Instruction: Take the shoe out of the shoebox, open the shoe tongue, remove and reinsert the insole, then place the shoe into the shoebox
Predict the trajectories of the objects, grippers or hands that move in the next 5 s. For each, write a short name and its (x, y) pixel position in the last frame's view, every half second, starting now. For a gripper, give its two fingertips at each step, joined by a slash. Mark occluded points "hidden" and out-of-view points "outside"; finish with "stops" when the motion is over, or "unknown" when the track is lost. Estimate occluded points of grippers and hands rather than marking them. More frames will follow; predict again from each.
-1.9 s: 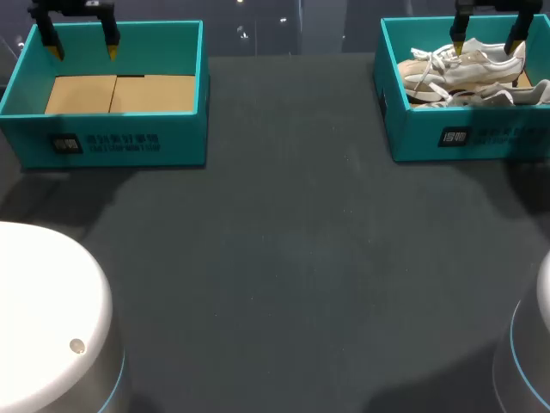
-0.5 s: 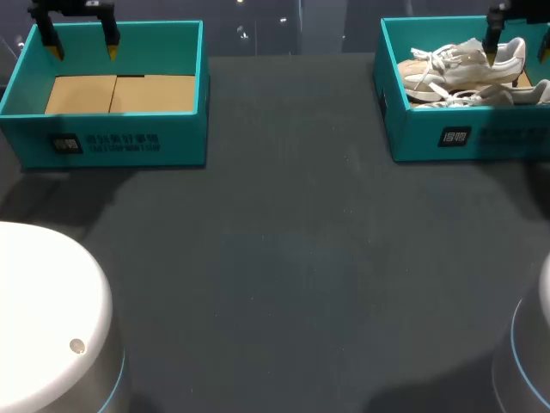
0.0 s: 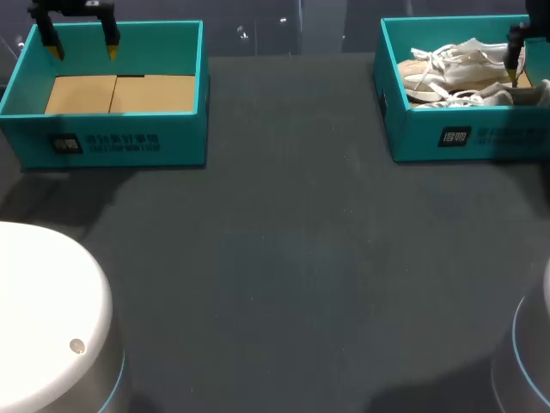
white sneaker: (478, 105) (478, 105) (478, 105) (478, 105) (478, 104) (481, 98) (488, 84) (488, 68) (488, 51) (483, 42) (469, 48)
robot's right gripper: (511, 79)/outside (522, 88)/outside (526, 95)/outside (527, 104)/outside (528, 107)/outside (539, 107)/(544, 107) (548, 98)/outside outside outside outside outside

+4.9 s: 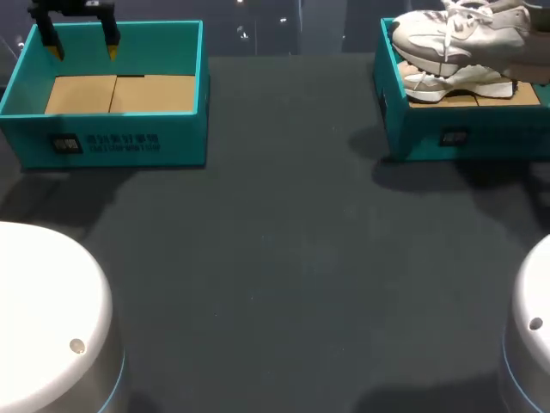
white sneaker: (477, 43) (445, 61) (402, 89) (387, 130) (365, 171) (353, 195) (334, 220) (316, 244) (313, 253) (310, 261) (310, 260)
robot's right gripper: outside (535, 57)/(542, 56) (494, 87)/(501, 86) (487, 108)/(494, 107) (455, 164)/(462, 162) (453, 169)/(459, 168) (415, 204)/(421, 203) (399, 232)/(405, 231) (393, 244)/(399, 243) (389, 248)/(395, 246) (387, 247)/(393, 245)

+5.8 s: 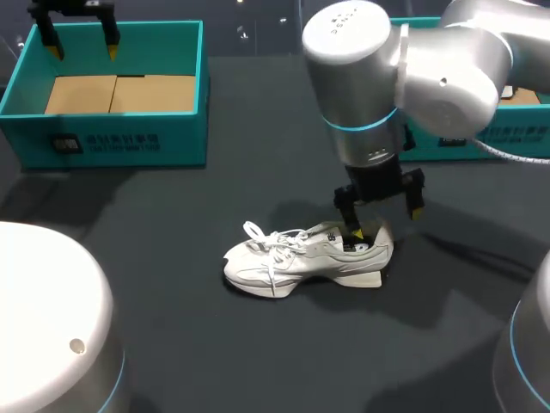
robot's right gripper: (362, 235)/(407, 219) (377, 216)/(421, 195) (403, 217)/(433, 194) (424, 222)/(428, 196) (457, 235)/(450, 202) (459, 246)/(452, 211) (458, 253)/(454, 219) (450, 259)/(447, 224) (428, 261)/(427, 225) (409, 263)/(409, 227) (393, 268)/(393, 230)

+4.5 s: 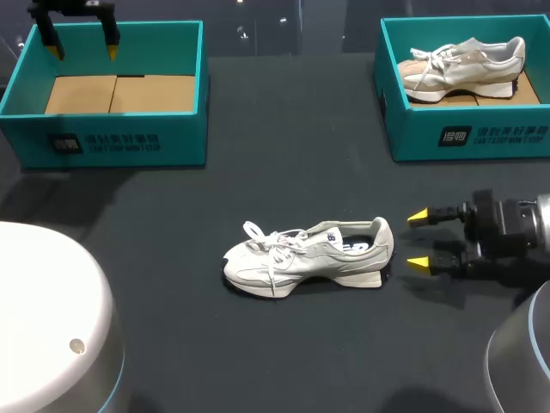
robot's left gripper: (66, 58)/(112, 58) (66, 58)/(112, 58) (66, 58)/(112, 58) (66, 58)/(112, 58) (66, 58)/(112, 58) (66, 58)/(112, 58) (66, 58)/(112, 58) (66, 58)/(112, 58) (79, 61)/(126, 62) (139, 94)/(188, 94) (187, 118)/(237, 119)
robot's right gripper: (409, 263)/(409, 227) (393, 268)/(393, 230) (380, 269)/(380, 231) (370, 273)/(371, 236) (363, 275)/(364, 238) (360, 274)/(360, 241) stops

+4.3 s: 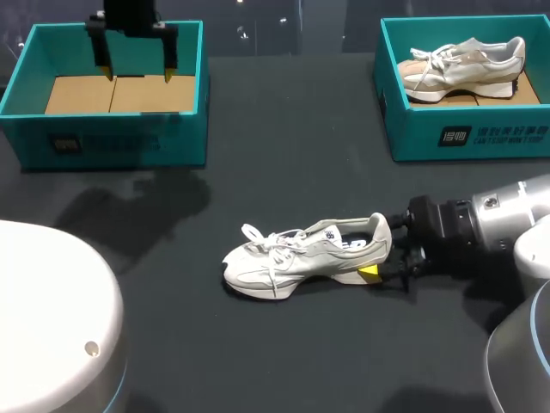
robot's left gripper: (115, 78)/(164, 79) (171, 111)/(220, 111) (212, 136)/(262, 136) (223, 142)/(273, 142) (235, 160)/(286, 158) (263, 199)/(316, 198) (276, 210)/(326, 204) (298, 217)/(345, 213) (311, 227)/(357, 228) (305, 233)/(347, 240) (300, 238)/(331, 244)

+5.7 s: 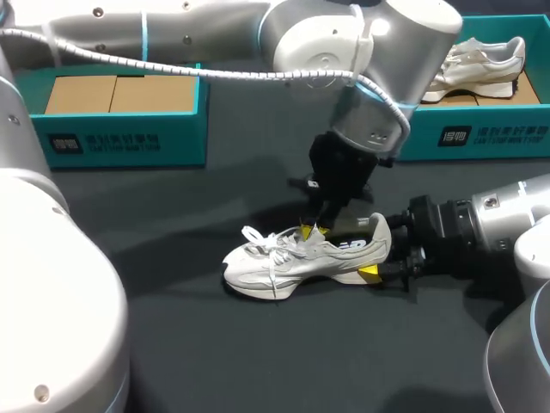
robot's left gripper: (306, 237)/(312, 238) (282, 238)/(284, 238) (254, 249)/(256, 249) (224, 262)/(256, 256) (235, 234)/(270, 229) (264, 188)/(301, 189) (300, 179)/(301, 179) (318, 198)/(318, 198) (326, 218)/(326, 218) (333, 226)/(333, 226) (337, 241)/(337, 241)

